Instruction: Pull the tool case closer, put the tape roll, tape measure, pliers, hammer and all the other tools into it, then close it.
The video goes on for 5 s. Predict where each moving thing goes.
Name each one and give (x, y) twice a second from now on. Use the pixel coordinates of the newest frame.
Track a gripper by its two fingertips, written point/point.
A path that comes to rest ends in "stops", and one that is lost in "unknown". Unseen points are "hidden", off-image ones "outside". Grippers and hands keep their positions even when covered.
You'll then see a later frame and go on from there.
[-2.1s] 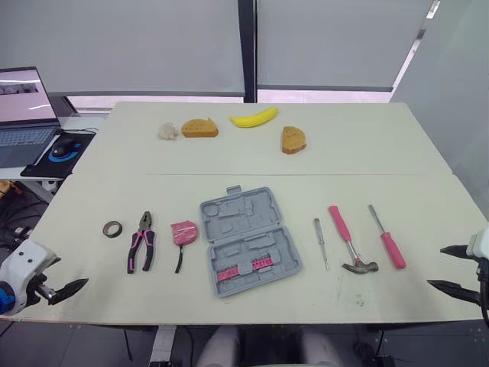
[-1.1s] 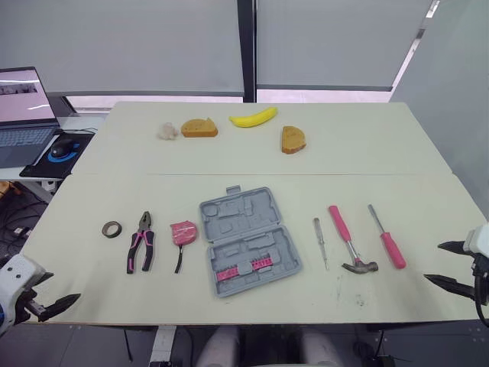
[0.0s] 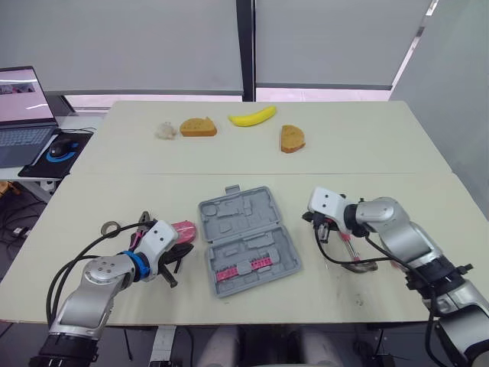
grey tool case: (249, 242) (245, 242) (246, 243) (250, 251) (254, 262) (257, 274) (260, 283) (259, 285) (259, 287) stops
left gripper: (191, 244)/(194, 245) (199, 245)/(202, 247) (208, 242)/(211, 243) (211, 248)/(214, 250) (214, 258)/(217, 259) (217, 267)/(219, 268) (218, 275)/(220, 276) (209, 275)/(212, 277) (201, 276)/(204, 278) (166, 263)/(172, 268) (73, 262)/(97, 273)
right gripper: (302, 216)/(303, 218) (280, 219)/(281, 221) (275, 224)/(276, 226) (281, 236)/(282, 238) (287, 249)/(287, 251) (293, 263)/(293, 265) (299, 273)/(300, 275) (309, 272)/(309, 274) (318, 271)/(318, 273) (345, 265)/(345, 269) (399, 254)/(393, 268)

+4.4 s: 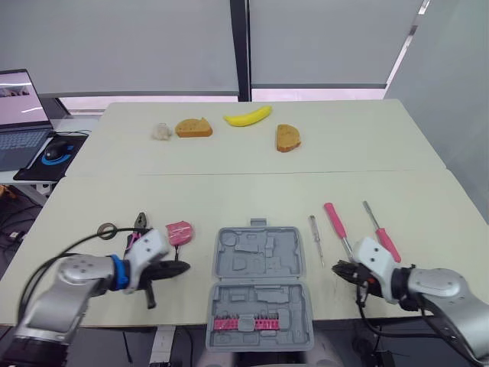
black tape roll: (105, 232) (111, 229) (111, 229) (114, 226) (109, 229) (102, 234) (102, 234) (98, 233) (101, 226) (144, 225) (211, 228)
left gripper: (188, 265)/(190, 267) (79, 259)/(100, 271) (50, 271)/(83, 281) (43, 280)/(79, 288) (77, 219)/(106, 232) (89, 229)/(112, 240) (101, 231)/(119, 240) (101, 232)/(110, 237) (106, 228)/(110, 231) (149, 227)/(152, 231) (213, 230)/(216, 235)
right gripper: (332, 267)/(332, 269) (399, 258)/(394, 267) (400, 240)/(387, 274) (316, 204)/(316, 245) (287, 203)/(286, 246) (274, 201)/(274, 245) (269, 204)/(269, 251) (270, 205)/(269, 251) (273, 206)/(272, 251) (279, 212)/(276, 255) (287, 221)/(279, 262)

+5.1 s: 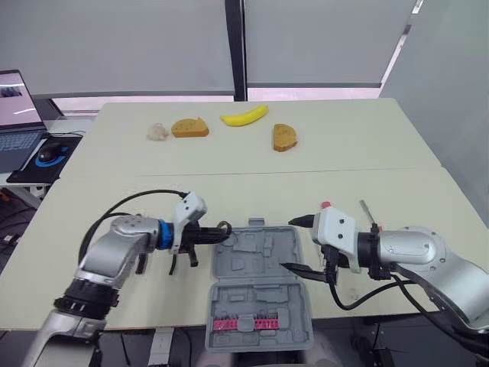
black tape roll: (224, 229) (225, 232) (226, 236) (227, 239) (228, 239) (228, 239) (227, 240) (225, 241) (225, 241) (232, 240) (234, 239)
left gripper: (226, 231)/(229, 236) (227, 234)/(230, 239) (228, 237)/(231, 242) (227, 236)/(231, 243) (221, 223)/(228, 235) (228, 231)/(231, 235) (223, 230)/(226, 234) (179, 218)/(182, 222) (132, 220)/(139, 223) (71, 276)/(100, 282) (78, 268)/(105, 281)
right gripper: (288, 222)/(280, 264) (289, 224)/(280, 264) (290, 225)/(281, 265) (291, 226)/(282, 265) (292, 225)/(283, 265) (291, 225)/(282, 265) (293, 223)/(283, 263) (306, 215)/(294, 252) (333, 215)/(316, 249) (411, 252)/(386, 277) (420, 251)/(402, 283)

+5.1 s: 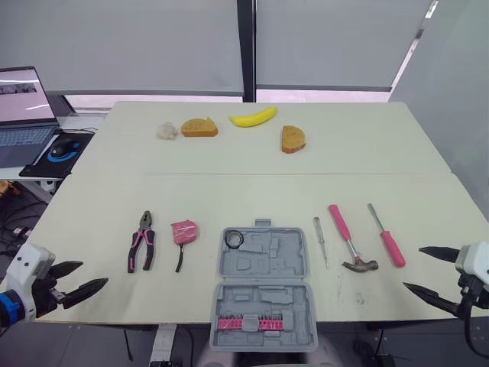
pink tape measure: (184, 232) (184, 232) (183, 233) (183, 233) (185, 232) (186, 231) (186, 231) (182, 247) (177, 264) (173, 277) (173, 278)
left gripper: (83, 263)/(109, 278) (80, 263)/(103, 281) (82, 272)/(109, 287) (113, 275)/(145, 282) (158, 255)/(187, 257) (170, 249)/(187, 250) (182, 242)/(186, 242) (174, 260)/(178, 260) (167, 277)/(171, 277) (161, 292)/(165, 292) (164, 294)/(168, 295)
right gripper: (419, 249)/(403, 283) (420, 246)/(410, 281) (381, 229)/(374, 267) (320, 211)/(320, 254) (305, 215)/(308, 259) (304, 219)/(307, 263) (303, 222)/(306, 266) (300, 225)/(305, 270) (298, 229)/(304, 275) (296, 232)/(302, 278) (295, 232)/(302, 278)

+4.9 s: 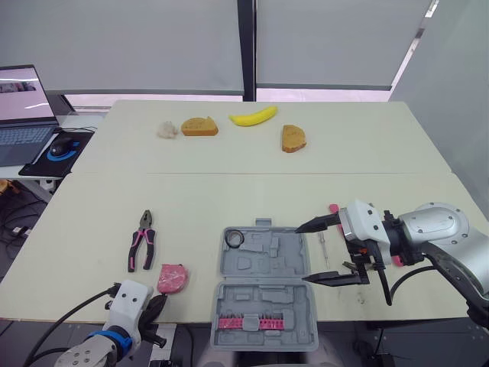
black tape roll: (235, 239) (235, 239) (236, 238) (231, 239) (229, 239) (229, 239) (229, 239) (229, 239) (231, 239) (225, 240) hidden
pink tape measure: (173, 278) (173, 278) (175, 275) (170, 281) (168, 281) (168, 281) (168, 282) (167, 282) (166, 248) (238, 248) (244, 253)
left gripper: (164, 294)/(167, 295) (166, 294)/(170, 295) (139, 291)/(164, 320) (147, 258)/(151, 294) (161, 262)/(160, 299) (174, 263)/(173, 299) (173, 267)/(173, 303) (170, 268)/(173, 298) (167, 234)/(174, 262) (242, 233)/(241, 266) (248, 237)/(246, 271)
right gripper: (295, 232)/(302, 278) (293, 232)/(300, 279) (292, 232)/(299, 280) (274, 233)/(280, 283) (274, 241)/(279, 292) (273, 239)/(277, 291) (274, 242)/(279, 294) (274, 242)/(279, 294) (278, 238)/(282, 288) (278, 248)/(264, 266) (259, 254)/(250, 263)

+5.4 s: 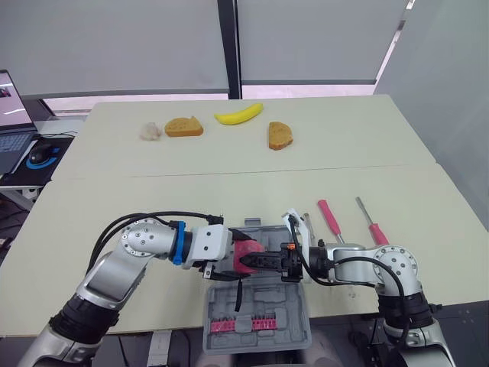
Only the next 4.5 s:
pink tape measure: (249, 256) (262, 264) (287, 276) (329, 293) (327, 295) (327, 293) (332, 294) stops
left gripper: (253, 239)/(251, 275) (250, 237)/(247, 280) (249, 245)/(244, 293) (252, 269)/(241, 322) (258, 276)/(245, 330) (260, 268)/(251, 321) stops
right gripper: (243, 258)/(239, 260) (259, 265)/(255, 267) (285, 277)/(281, 278) (326, 295)/(323, 295) (325, 296)/(321, 297) (322, 293)/(318, 295) (367, 278)/(347, 297) (345, 273)/(340, 308) (333, 275)/(336, 315) (328, 275)/(331, 313)

